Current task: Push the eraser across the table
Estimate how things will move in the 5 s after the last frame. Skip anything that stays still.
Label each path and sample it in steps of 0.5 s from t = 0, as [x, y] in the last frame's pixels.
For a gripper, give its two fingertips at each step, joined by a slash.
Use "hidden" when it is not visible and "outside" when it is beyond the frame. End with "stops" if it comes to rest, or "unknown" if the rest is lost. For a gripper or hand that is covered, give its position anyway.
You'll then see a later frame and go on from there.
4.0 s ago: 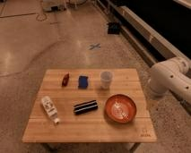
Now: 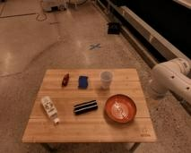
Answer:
robot's right gripper: [147, 106]/[143, 94] [146, 109]/[140, 90] [136, 107]/[129, 87] [117, 104]/[109, 86] [108, 103]/[100, 87] [108, 103]/[100, 87] [104, 103]/[96, 88] [102, 99]/[99, 94] [102, 98]/[99, 93] [105, 100]/[102, 94] [108, 101]/[102, 91]

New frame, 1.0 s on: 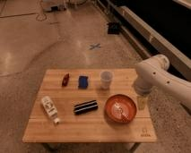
robot's right gripper: [136, 107]/[129, 87] [117, 104]/[109, 86] [108, 103]/[100, 87] [108, 103]/[100, 87] [104, 103]/[96, 88] [102, 99]/[99, 94] [102, 98]/[99, 93] [105, 100]/[102, 94] [108, 101]/[102, 91] [100, 102]/[92, 88] [96, 101]/[88, 87]

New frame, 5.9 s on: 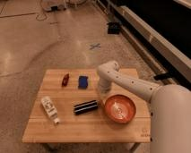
red ceramic bowl: [120, 109] [121, 109] [121, 109] [122, 109] [123, 110] [123, 110] [124, 110] stops
robot's right gripper: [100, 98]/[99, 97] [99, 102]/[99, 101] [98, 105]/[97, 104] [100, 107]/[96, 102] [102, 108]/[98, 103] [101, 108]/[98, 103] [100, 109]/[97, 103] [100, 109]/[96, 104] [103, 109]/[99, 104] [104, 110]/[100, 105] [100, 110]/[96, 105]

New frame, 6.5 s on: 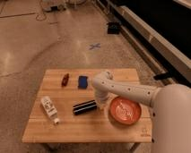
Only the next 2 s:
black eraser with white stripes: [85, 107] [85, 107] [82, 108] [76, 109] [73, 109]
robot's right gripper: [101, 111]/[95, 104] [97, 105]/[96, 103] [92, 103]/[92, 103] [86, 104]/[85, 103] [89, 106]/[84, 102]

